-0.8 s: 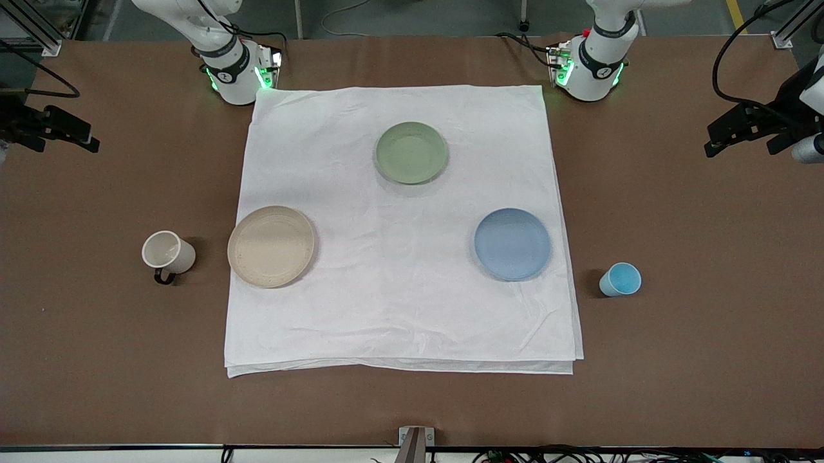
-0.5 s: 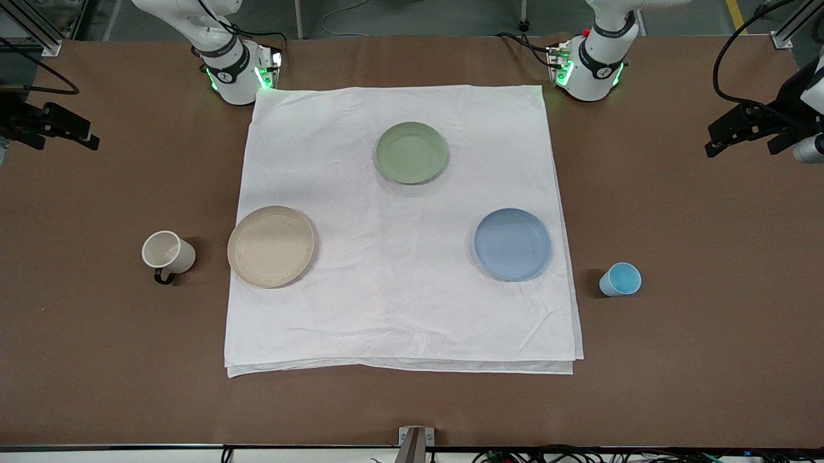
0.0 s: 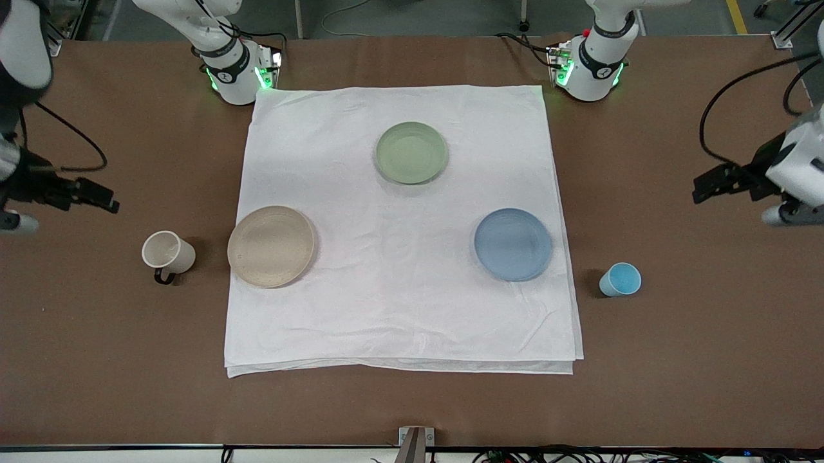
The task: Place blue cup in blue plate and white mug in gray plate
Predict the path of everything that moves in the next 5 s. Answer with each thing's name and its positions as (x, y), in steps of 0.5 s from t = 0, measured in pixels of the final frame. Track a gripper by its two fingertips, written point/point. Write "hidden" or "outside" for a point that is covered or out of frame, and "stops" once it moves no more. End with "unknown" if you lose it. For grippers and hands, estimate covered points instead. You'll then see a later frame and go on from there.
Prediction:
white mug with black handle: (169, 255) (169, 255) (169, 255) (169, 255) (212, 240) (249, 236) (265, 234) stops
blue cup: (621, 279) (621, 279) (621, 279) (619, 279) (626, 277) (575, 252) (543, 241) (528, 239) (514, 237) stops
robot's left gripper: (696, 200)/(748, 198) (650, 255)/(690, 252) (621, 275)/(649, 272) (623, 278)/(634, 276) (639, 277)/(640, 277) (585, 243)/(586, 243) (537, 237)/(538, 236) (521, 239)/(538, 232) (546, 254)/(586, 241) (639, 238)/(690, 229) (715, 175)/(775, 168)
robot's right gripper: (72, 206)/(116, 208) (113, 276)/(150, 280) (145, 275)/(173, 278) (161, 273)/(168, 274) (203, 261)/(209, 263) (255, 251)/(262, 253) (238, 252)/(262, 258) (130, 245)/(173, 244) (52, 229)/(100, 230) (52, 200)/(101, 200) (54, 157)/(104, 156)

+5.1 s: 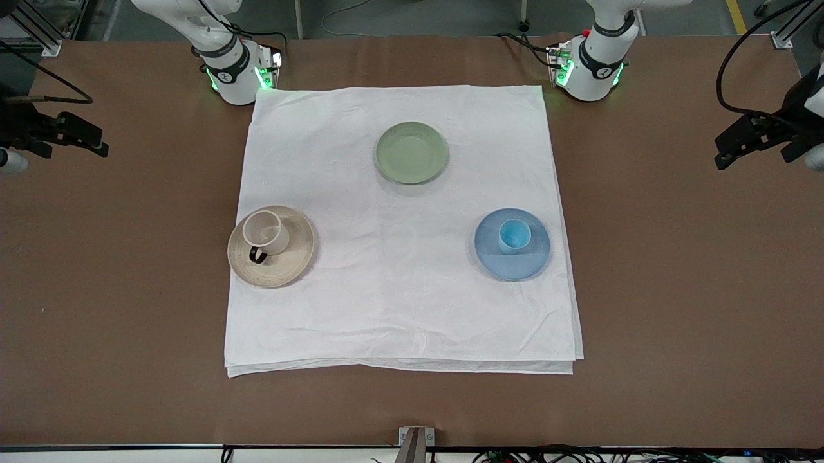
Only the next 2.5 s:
robot's left gripper: (719, 166)/(780, 159) (742, 156)/(799, 149) (726, 146)/(782, 142) (698, 139)/(754, 137) stops

